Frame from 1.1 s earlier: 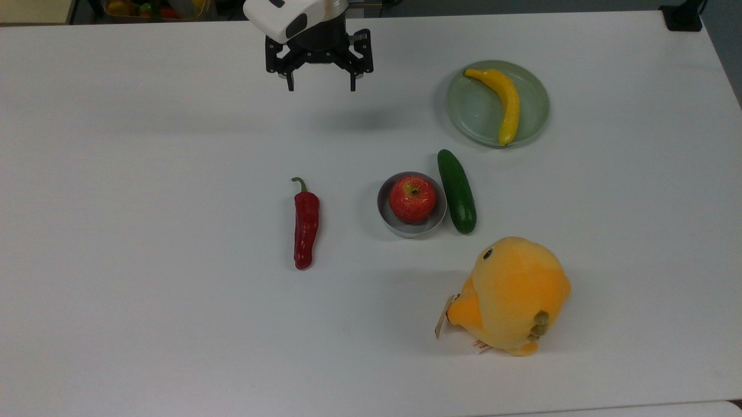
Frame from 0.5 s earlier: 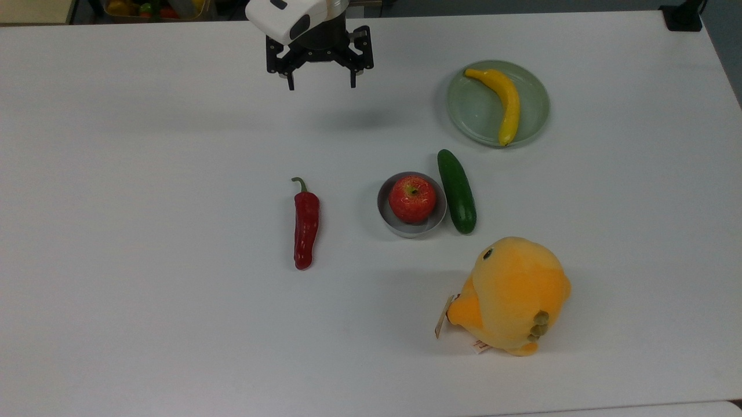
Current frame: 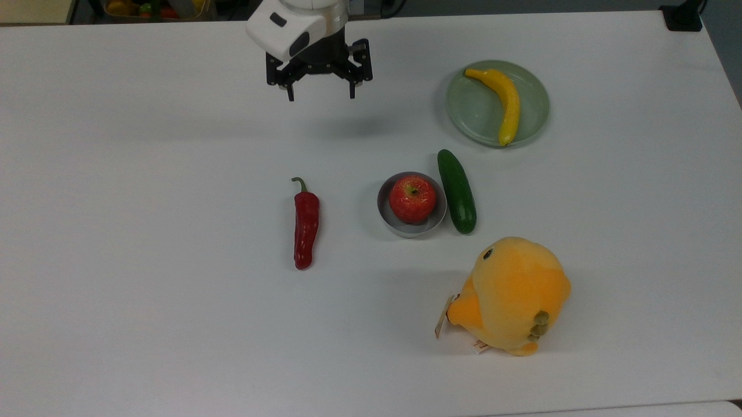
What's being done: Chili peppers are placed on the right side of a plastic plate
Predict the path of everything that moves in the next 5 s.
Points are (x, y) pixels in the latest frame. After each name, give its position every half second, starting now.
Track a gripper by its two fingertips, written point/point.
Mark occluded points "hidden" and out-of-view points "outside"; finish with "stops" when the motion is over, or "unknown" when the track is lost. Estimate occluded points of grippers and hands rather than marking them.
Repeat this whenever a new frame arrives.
red chili pepper: (305, 226) (305, 226) (305, 226) (301, 226) (295, 224) (292, 203) (330, 154) (386, 107) (422, 98) (432, 103) (429, 104)
gripper: (294, 96)/(349, 94) (280, 153)/(335, 153) (273, 202)/(324, 206) (285, 217)/(316, 221) (288, 220)/(309, 223) (279, 197)/(303, 201) (314, 148)/(337, 150) (379, 97)/(400, 96) (413, 90)/(432, 88) (421, 94)/(445, 92) (408, 94)/(454, 91)

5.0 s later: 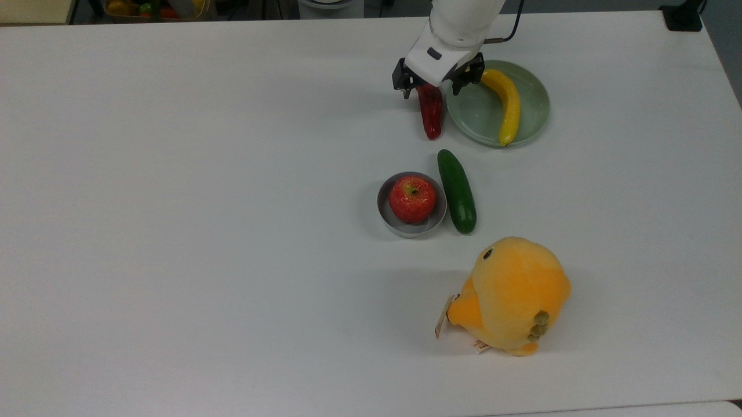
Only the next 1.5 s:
gripper: (409, 95)/(454, 91) (345, 85)/(399, 92) (307, 90)/(362, 98) (301, 96)/(356, 103)

